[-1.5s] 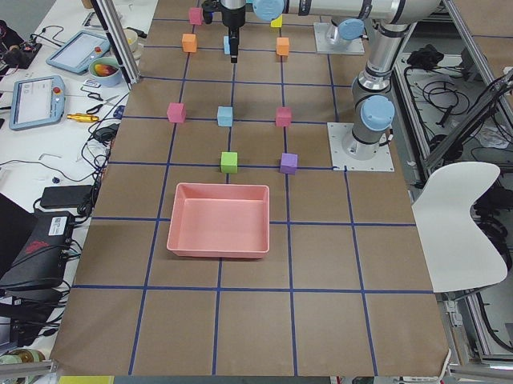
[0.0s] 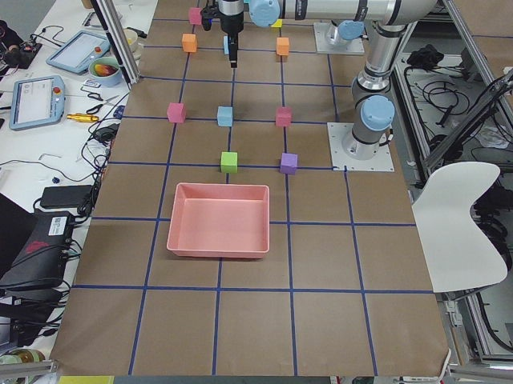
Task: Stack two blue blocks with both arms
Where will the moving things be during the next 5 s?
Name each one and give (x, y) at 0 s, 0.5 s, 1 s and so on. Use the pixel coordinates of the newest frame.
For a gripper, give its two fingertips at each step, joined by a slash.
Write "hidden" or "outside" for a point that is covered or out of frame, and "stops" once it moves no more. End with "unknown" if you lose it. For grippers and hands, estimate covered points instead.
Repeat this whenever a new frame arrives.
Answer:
light blue block: (225, 116) (225, 116) (225, 116) (225, 116) (225, 116) (225, 116) (225, 116) (224, 115) (218, 110) (209, 101) (206, 92)
light blue block: (230, 46) hidden hidden hidden hidden hidden (216, 42) (206, 55) (199, 69) (200, 75) (200, 76)
right gripper: (233, 68)/(233, 60) (232, 88)/(232, 79) (232, 107)/(232, 97) (230, 114)/(230, 105) (229, 121)/(229, 111) (228, 121)/(228, 112) (227, 122)/(227, 113) (225, 121)/(225, 113) (219, 115)/(220, 107) (210, 107)/(211, 99) (206, 98)/(207, 90)
left gripper: outside outside (229, 20)/(229, 14) (230, 32)/(230, 26) (230, 43)/(230, 36) (225, 44)/(225, 37) (220, 45)/(220, 39) (207, 59)/(208, 52) (200, 73)/(201, 65) (200, 79)/(201, 72) (200, 71)/(201, 63)

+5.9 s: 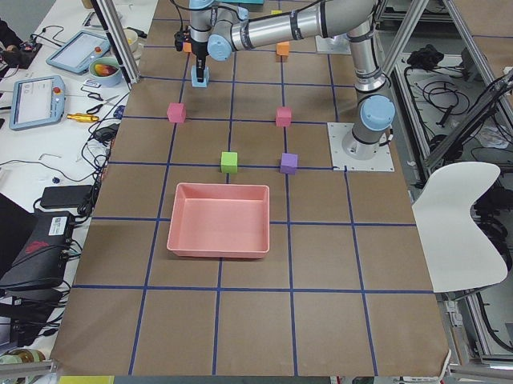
light blue block: (200, 77) (200, 72) (201, 67) stops
right gripper: (200, 82)/(201, 74) (201, 77)/(202, 70) (202, 73)/(203, 65) (202, 69)/(203, 62) (201, 69)/(202, 62) (200, 70)/(200, 62) (199, 71)/(199, 61) (195, 62)/(196, 53) (208, 61)/(209, 52) (221, 59)/(221, 51) (229, 58)/(229, 50)

